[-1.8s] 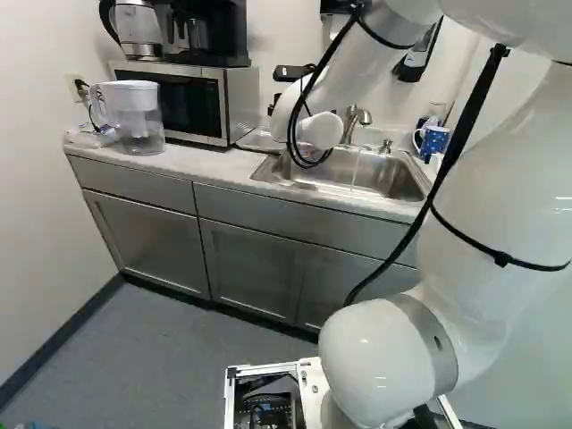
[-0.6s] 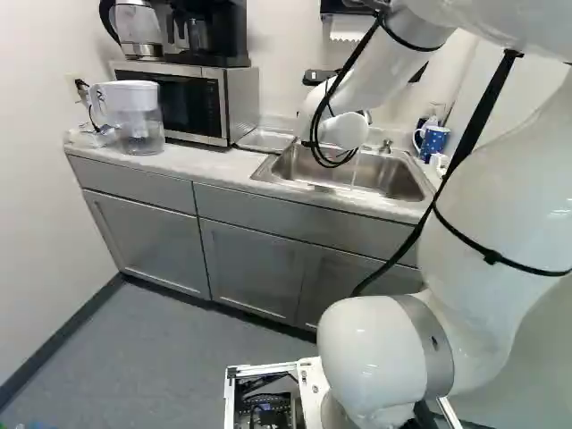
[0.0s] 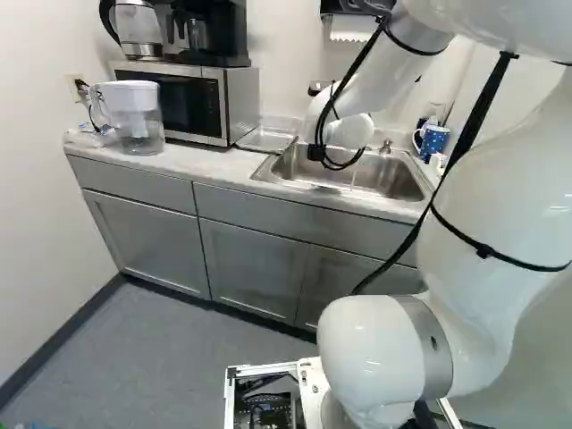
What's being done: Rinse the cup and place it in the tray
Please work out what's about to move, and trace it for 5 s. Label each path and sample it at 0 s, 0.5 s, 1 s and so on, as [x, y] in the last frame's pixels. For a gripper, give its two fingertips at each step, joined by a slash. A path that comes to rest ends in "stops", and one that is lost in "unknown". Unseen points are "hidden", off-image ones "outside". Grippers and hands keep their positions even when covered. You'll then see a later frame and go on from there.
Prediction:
dark blue cup: [317, 140] [326, 147] [340, 153] [350, 159] [354, 164] stops
robot gripper: [307, 128]/[330, 131] [316, 135]/[339, 138] [330, 140]/[353, 143] [340, 147]/[363, 150] [344, 151]/[366, 154] stops

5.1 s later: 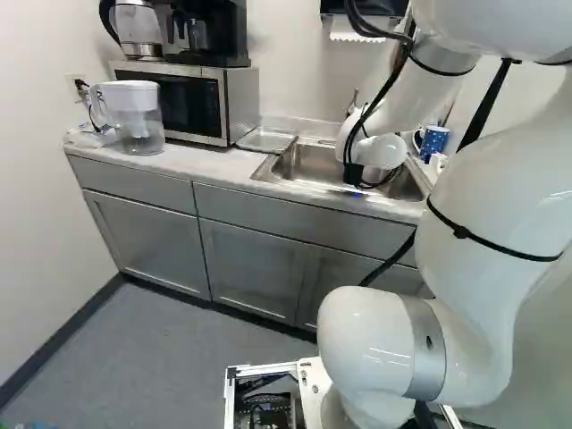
dark blue cup: [355, 164] [355, 164] [355, 164] [355, 164] [355, 164] [355, 164] [355, 164] [353, 163] [344, 156] [336, 146] [333, 137]
robot gripper: [345, 152]/[367, 155] [345, 152]/[367, 155] [345, 152]/[367, 155] [345, 152]/[367, 155] [345, 152]/[367, 155] [345, 152]/[367, 155] [345, 152]/[367, 155] [343, 151]/[365, 153] [335, 144]/[358, 147] [327, 134]/[350, 137] [324, 124]/[346, 128]

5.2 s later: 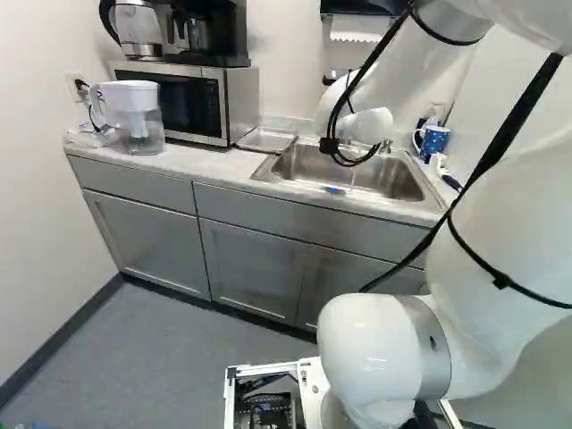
dark blue cup: [333, 133] [331, 132] [329, 130] [327, 128] [325, 125] [322, 122] [321, 119] [321, 116] stops
robot gripper: [324, 121]/[346, 125] [324, 118]/[345, 124] [323, 116]/[344, 124] [323, 114]/[343, 124] [325, 111]/[340, 124] [326, 107]/[338, 125] [328, 105]/[335, 126] [330, 103]/[333, 125] stops

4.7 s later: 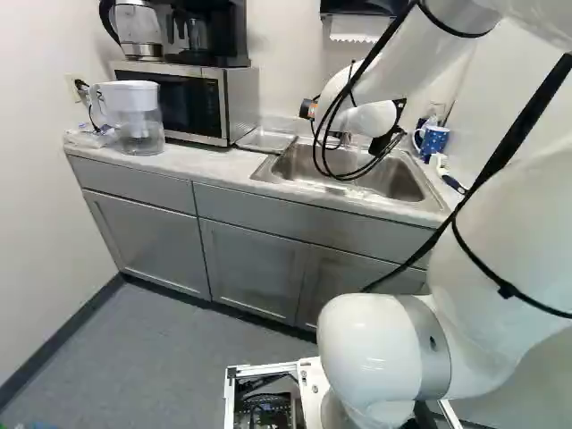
dark blue cup: [322, 112] [321, 115] [321, 118] [322, 122] [324, 125] [327, 127] [328, 128] [322, 123] [316, 118] [309, 112] [296, 108]
robot gripper: [334, 102]/[332, 124] [331, 103]/[333, 125] [328, 104]/[335, 125] [326, 106]/[337, 126] [324, 109]/[339, 126] [323, 113]/[341, 124] [321, 114]/[342, 121] [315, 110]/[336, 116] [308, 105]/[330, 110] [300, 100]/[323, 103] [287, 95]/[309, 98]

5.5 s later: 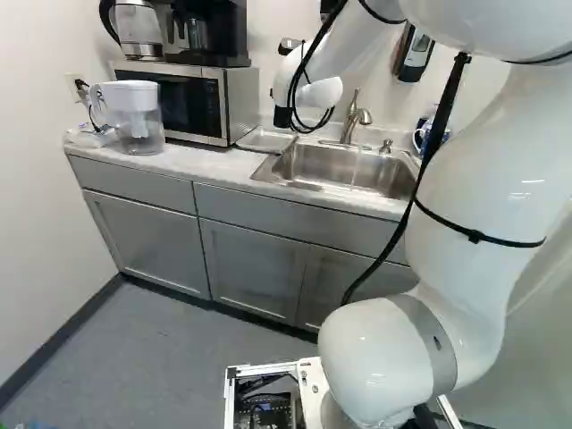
dark blue cup: [283, 107] [282, 116] [280, 121] [276, 119] [272, 119] [270, 125] stops
robot gripper: [273, 94]/[295, 97] [271, 103]/[293, 106] [269, 109]/[292, 112] [266, 108]/[288, 111] [261, 108]/[284, 111] [259, 113]/[285, 116] [256, 114]/[289, 117] [256, 107]/[290, 111] [256, 98]/[290, 102] [258, 89]/[292, 92] [262, 80]/[297, 83]

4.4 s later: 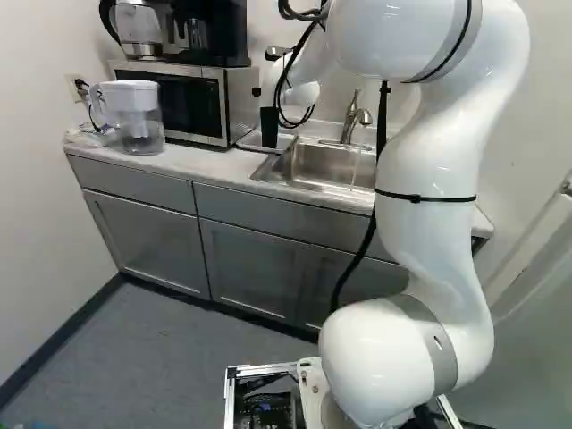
robot gripper: [256, 91]/[290, 95] [261, 82]/[295, 86] [270, 76]/[305, 79] [284, 73]/[318, 76] [297, 71]/[332, 74] [309, 69]/[344, 73] [321, 68]/[356, 72] [324, 69]/[359, 73] [326, 71]/[360, 75] [325, 74]/[359, 78] [324, 77]/[357, 80]

